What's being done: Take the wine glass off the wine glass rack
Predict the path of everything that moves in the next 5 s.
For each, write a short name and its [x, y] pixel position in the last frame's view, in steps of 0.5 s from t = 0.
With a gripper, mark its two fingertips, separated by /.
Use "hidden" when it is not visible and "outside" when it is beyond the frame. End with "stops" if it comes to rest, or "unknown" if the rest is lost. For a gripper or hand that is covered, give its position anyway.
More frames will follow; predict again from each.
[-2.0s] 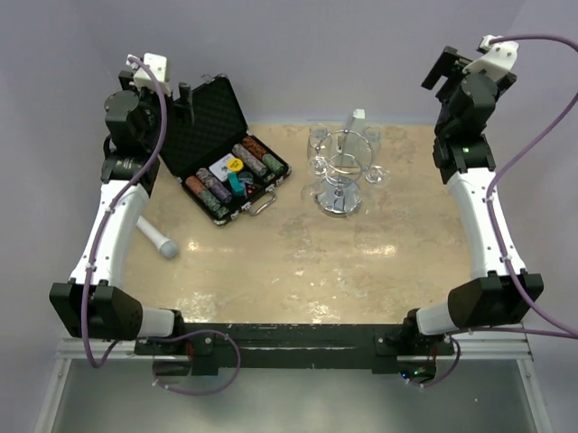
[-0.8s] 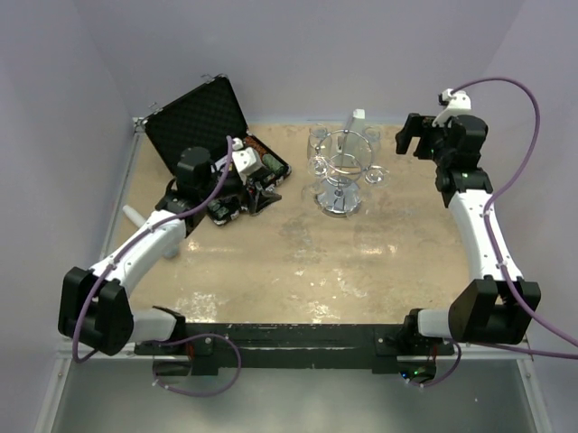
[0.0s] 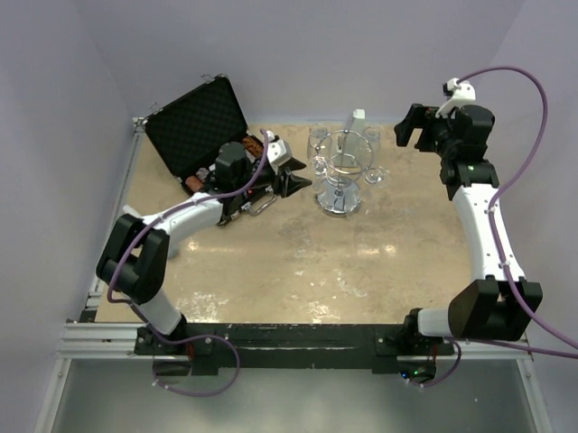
clear wine glass: [314, 184] [314, 184] [314, 184] [314, 184] [314, 184] [314, 184] [314, 184] [313, 184] [312, 183] [310, 182] [296, 178]
robot's left gripper: [306, 167]/[312, 182] [320, 174]/[324, 186] [323, 174]/[326, 183] [324, 173]/[327, 182] [322, 179]/[325, 187] [323, 180]/[324, 182] [320, 180]/[321, 183] [317, 180]/[318, 183] [317, 180]/[318, 182] [317, 180]/[318, 182] [312, 175]/[314, 177]

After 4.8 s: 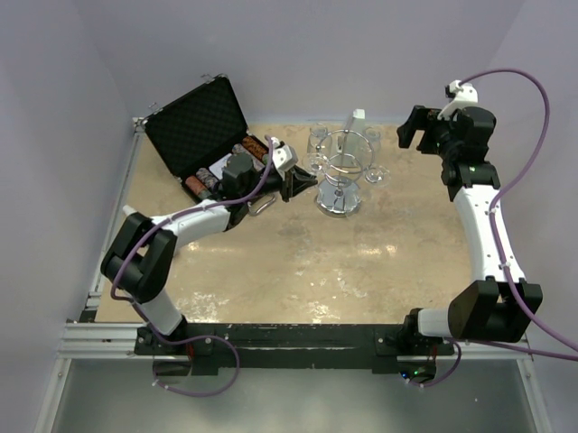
clear wine glass: [309, 181] [281, 175] [253, 153] [223, 142] [215, 155] [216, 162] [219, 168] [220, 170] [220, 170] [214, 165] [216, 193]
robot's left gripper: [316, 177]/[317, 180] [300, 173]/[301, 175] [263, 144]/[265, 146] [224, 127]/[226, 128] [212, 134]/[212, 133] [213, 145]/[214, 144] [214, 152]/[214, 150] [214, 154]/[214, 152] [214, 155]/[215, 153] [212, 143]/[212, 141] [220, 180]/[220, 178]
robot's right gripper: [400, 130]/[432, 132] [400, 127]/[433, 129] [356, 112]/[391, 91] [289, 165]/[310, 128] [260, 202]/[268, 168] [238, 196]/[249, 170] [238, 189]/[244, 176] [241, 185]/[245, 175] [236, 181]/[242, 169] [262, 197]/[270, 163] [259, 218]/[245, 197]

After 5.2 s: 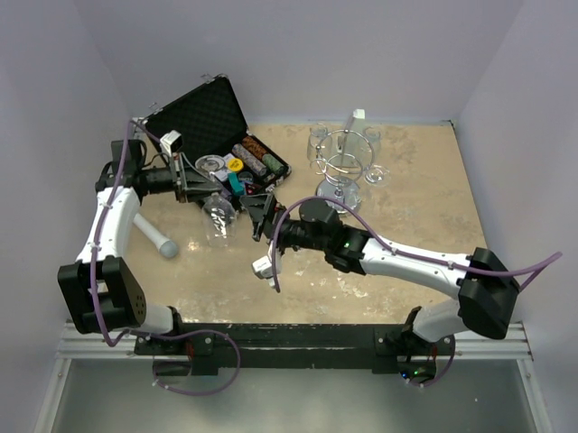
clear wine glass: [217, 205] [218, 207] [218, 207] [219, 207] [223, 205] [241, 162] [308, 62] [371, 89] [430, 134] [436, 145] [437, 152]
robot's left gripper: [221, 188]/[221, 186] [221, 192]/[221, 190] [222, 192]/[222, 190] [225, 193]/[225, 190] [223, 196]/[225, 176] [208, 194]/[208, 171] [206, 196]/[208, 173] [204, 189]/[210, 172] [208, 193]/[217, 179] [200, 199]/[215, 191] [193, 203]/[211, 197]
robot's right gripper: [254, 218]/[240, 200] [232, 214]/[216, 203] [228, 224]/[209, 215] [223, 226]/[208, 218] [225, 223]/[212, 212] [234, 202]/[232, 175] [287, 66]/[320, 37] [387, 50]/[422, 42] [416, 120]/[445, 116] [421, 124]/[450, 120] [425, 137]/[452, 134]

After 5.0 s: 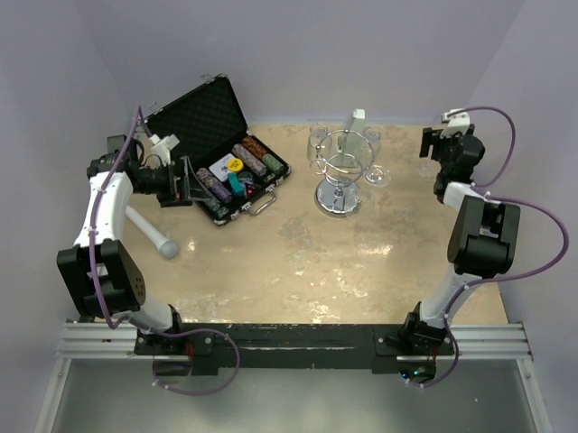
robot's left gripper: [193, 203]/[211, 197] [192, 204]/[210, 198] [192, 206]/[211, 202] [193, 209]/[211, 204] [198, 215]/[215, 210] [200, 207]/[220, 209] [261, 201]/[270, 228] [282, 211]/[289, 240] [276, 198]/[286, 228] [272, 188]/[282, 219] [267, 181]/[278, 212]
robot's right gripper: [425, 137]/[452, 134] [427, 140]/[453, 137] [426, 142]/[453, 139] [426, 147]/[456, 145] [435, 143]/[469, 141] [438, 133]/[476, 125] [413, 161]/[440, 147] [395, 194]/[409, 180] [367, 203]/[375, 192] [363, 193]/[369, 185] [364, 188]/[368, 184]

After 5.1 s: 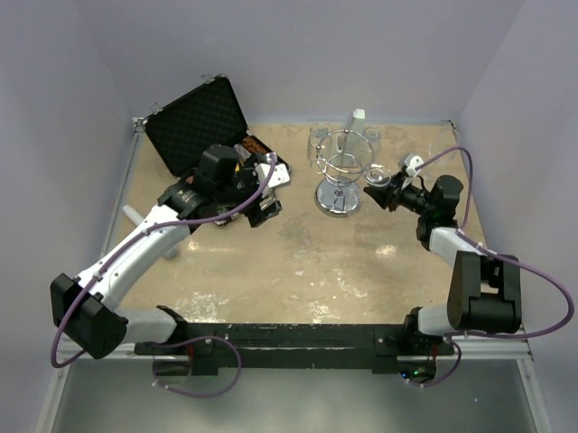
clear wine glass: [371, 192] [375, 191] [377, 194] [380, 192] [383, 161] [370, 154] [356, 166] [345, 179] [336, 188] [328, 194] [323, 194]
robot's left gripper: [266, 181]/[278, 212] [268, 178]/[280, 210] [268, 179]/[281, 210] [267, 183]/[279, 217] [275, 168]/[286, 204] [288, 158]/[297, 197] [299, 168]/[306, 198] [313, 180]/[318, 193] [320, 197]/[322, 207] [333, 207]/[331, 213] [333, 212]/[332, 218]
robot's right gripper: [364, 187]/[368, 183] [371, 182]/[373, 180] [376, 184]/[378, 182] [381, 183]/[384, 181] [385, 152]/[387, 150] [371, 143]/[372, 143] [367, 139]/[367, 139] [345, 159]/[345, 160] [333, 166]/[334, 166] [320, 175]/[320, 175] [319, 175]/[319, 175]

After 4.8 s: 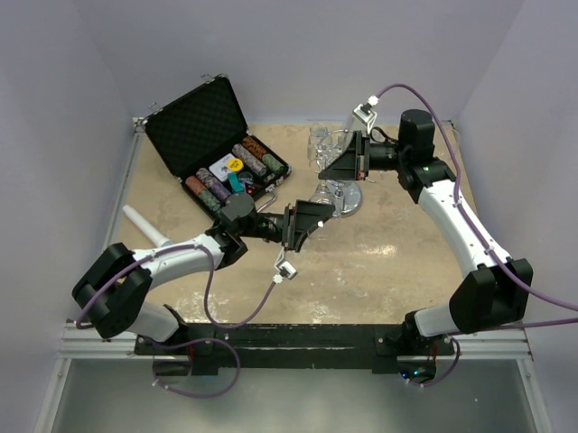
clear wine glass: [324, 194] [322, 194] [314, 187] [276, 171] [218, 177] [185, 184] [176, 181] stops
robot's left gripper: [334, 209]/[333, 216] [333, 212]/[334, 217] [327, 212]/[329, 219] [286, 163]/[297, 182] [220, 159]/[247, 178] [170, 176]/[200, 181] [157, 168]/[185, 169] [163, 168]/[190, 171] [162, 169]/[189, 172] [158, 170]/[185, 173] [163, 166]/[188, 170]
robot's right gripper: [319, 175]/[319, 175] [319, 175]/[319, 175] [319, 170]/[320, 168] [323, 163]/[325, 159] [326, 153]/[332, 140] [331, 145]/[346, 128] [340, 154]/[360, 135] [348, 154]/[372, 133] [349, 160]/[372, 138] stops

